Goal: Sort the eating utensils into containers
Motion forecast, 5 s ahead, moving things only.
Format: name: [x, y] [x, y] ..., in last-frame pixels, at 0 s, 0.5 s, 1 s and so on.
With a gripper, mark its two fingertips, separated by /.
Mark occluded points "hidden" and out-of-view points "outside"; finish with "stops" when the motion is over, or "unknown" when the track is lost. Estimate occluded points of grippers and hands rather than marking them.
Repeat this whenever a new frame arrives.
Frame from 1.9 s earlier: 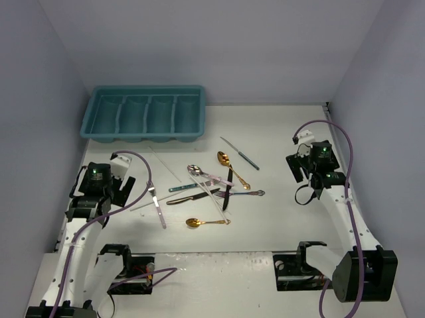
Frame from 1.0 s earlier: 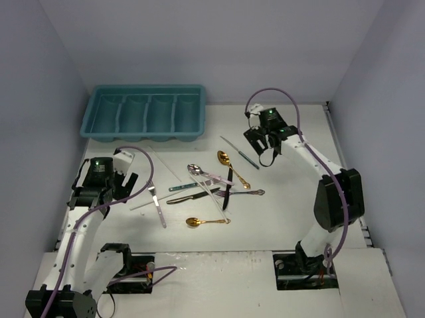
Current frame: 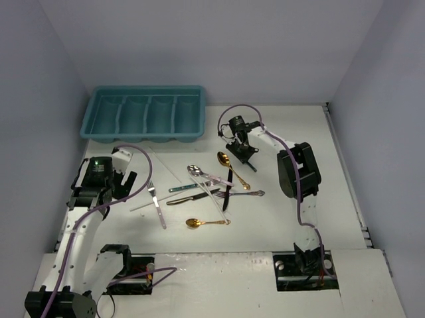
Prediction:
teal-handled knife: [238, 154] [236, 153] [225, 134] [213, 103] [198, 109] [191, 109] [188, 109] [187, 114] stops
robot's left gripper: [94, 180]/[120, 189] [93, 180]/[120, 189] [108, 167]/[135, 172] [140, 150]/[160, 151] [115, 161]/[141, 162] [110, 175]/[137, 177] [110, 177]/[138, 178] [109, 176]/[137, 177] [108, 172]/[136, 174] stops
robot's right gripper: [243, 163]/[246, 160] [243, 165]/[244, 164] [229, 145]/[231, 144] [214, 116]/[216, 116] [194, 121]/[196, 121] [187, 116]/[188, 117] [183, 120]/[189, 120] [184, 118]/[193, 117] [234, 145]/[237, 143] [224, 172]/[229, 167] [216, 186]/[220, 181]

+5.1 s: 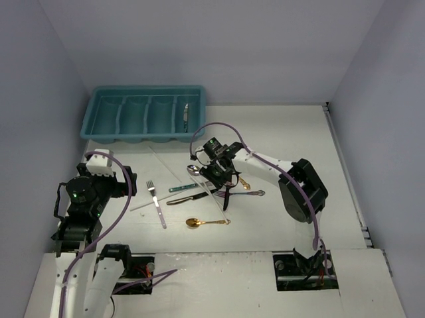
pink-handled spoon: [209, 176] [209, 176] [209, 176] [198, 155] [187, 132] [176, 115] [159, 121] [147, 125] [150, 121] [156, 115] [160, 110]
robot's left gripper: [107, 172]/[135, 173] [108, 172]/[136, 173] [108, 172]/[136, 173] [109, 170]/[137, 172] [127, 164]/[150, 162] [145, 153]/[157, 141] [150, 146]/[159, 137] [156, 136]/[160, 131] [160, 130]/[161, 129] [157, 98]/[158, 98] [162, 122]/[163, 122]
robot's right gripper: [217, 187]/[221, 181] [219, 187]/[224, 179] [225, 186]/[229, 180] [226, 185]/[227, 182] [209, 158]/[210, 155] [184, 141]/[186, 140] [165, 153]/[168, 152] [161, 153]/[163, 151] [155, 153]/[173, 142] [227, 130]/[249, 124] [238, 147]/[260, 139]

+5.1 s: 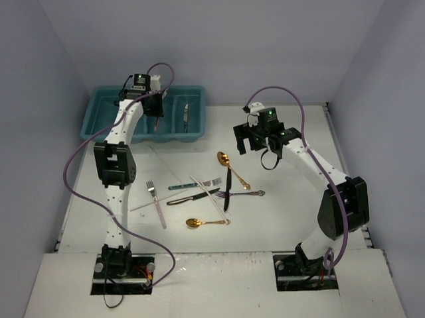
large gold spoon: [232, 169] [232, 169] [232, 169] [232, 169] [231, 169] [230, 168] [230, 168] [219, 164] [204, 156] [189, 150] [185, 149]
robot's left gripper: [162, 116]/[163, 116] [161, 125]/[165, 124] [150, 102]/[167, 101] [125, 81]/[149, 84] [128, 119]/[150, 122] [128, 118]/[150, 122] [132, 125]/[153, 128] [142, 142]/[160, 139] [157, 160]/[171, 150] [175, 156]/[187, 145] [176, 149]/[186, 140]
robot's right gripper: [238, 148]/[260, 140] [238, 148]/[260, 140] [240, 169]/[249, 164] [234, 179]/[241, 173] [230, 174]/[235, 171] [232, 173]/[234, 171] [232, 173]/[233, 172] [221, 169]/[222, 168] [208, 157]/[209, 156] [190, 155]/[191, 154] [185, 158]/[186, 158]

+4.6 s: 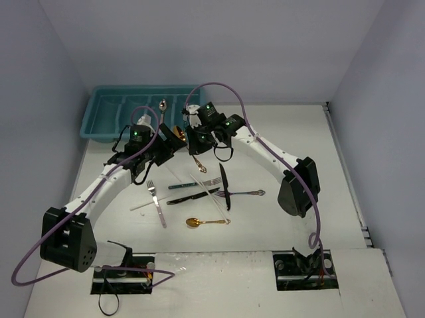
large gold spoon: [189, 149] [184, 149] [179, 149] [158, 117] [150, 102] [155, 103] [161, 110] [164, 115] stops
robot's left gripper: [175, 154]/[187, 144] [177, 149]/[186, 140] [184, 144]/[185, 143] [168, 129]/[169, 129] [151, 97]/[152, 97] [157, 98]/[158, 98] [158, 109]/[163, 109] [151, 93]/[166, 91] [75, 86]/[95, 78] [98, 137]/[116, 131] [97, 138]/[116, 132]
robot's right gripper: [189, 154]/[191, 154] [184, 158]/[186, 157] [180, 152]/[182, 151] [185, 156]/[197, 148] [218, 148]/[231, 141] [221, 154]/[234, 148] [222, 157]/[235, 150] [225, 161]/[236, 154] [199, 176]/[208, 169] [225, 175]/[232, 173] [224, 185]/[229, 185]

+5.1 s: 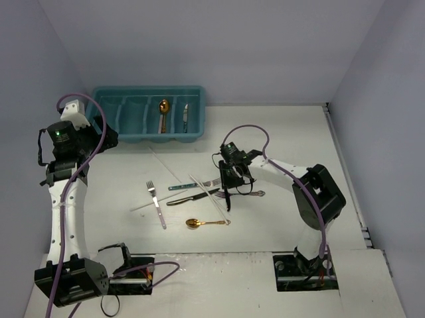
black knife: [225, 187] [222, 187] [221, 186] [219, 185] [219, 184] [220, 188] [215, 174] [209, 166] [201, 162] [193, 158] [190, 155]
teal-handled fork: [195, 185] [195, 185] [195, 185] [195, 185] [195, 185] [193, 185] [187, 188] stops
robot's left gripper: [97, 139]/[116, 133] [98, 140]/[117, 133] [99, 141]/[118, 134] [99, 142]/[118, 135] [99, 142]/[118, 135] [101, 142]/[120, 135] [138, 161]/[155, 156] [170, 173]/[185, 168] [183, 170]/[197, 166] [188, 167]/[198, 164] [193, 166]/[195, 165]
robot's right gripper: [223, 187]/[228, 187] [220, 190]/[225, 190] [219, 188]/[222, 187] [218, 188]/[224, 186] [220, 187]/[223, 186] [221, 192]/[224, 191] [216, 183]/[219, 182] [208, 155]/[212, 155] [196, 159]/[200, 159] [192, 160]/[195, 160] [189, 159]/[192, 160]

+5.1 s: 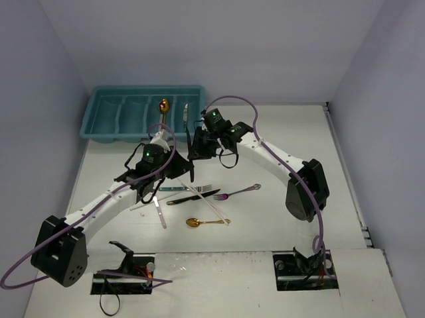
black knife: [190, 155] [179, 152] [153, 133] [136, 109] [144, 102] [170, 105] [181, 110] [190, 119] stops
robot's left gripper: [192, 166]/[193, 165] [181, 163]/[182, 162] [135, 127]/[137, 127] [133, 123]/[134, 124] [143, 114]/[144, 114] [183, 115]/[184, 115] [183, 120]/[184, 120] [182, 118]/[189, 117] [180, 109]/[188, 112] [151, 178]/[157, 180] [150, 201]/[157, 199]
robot's right gripper: [188, 158]/[191, 159] [180, 154]/[199, 157] [214, 133]/[233, 132] [225, 149]/[244, 145] [236, 148]/[256, 144] [257, 147]/[278, 142] [258, 152]/[278, 146] [256, 153]/[274, 144] [245, 160]/[256, 146] [256, 165]/[271, 154] [260, 164]/[276, 153]

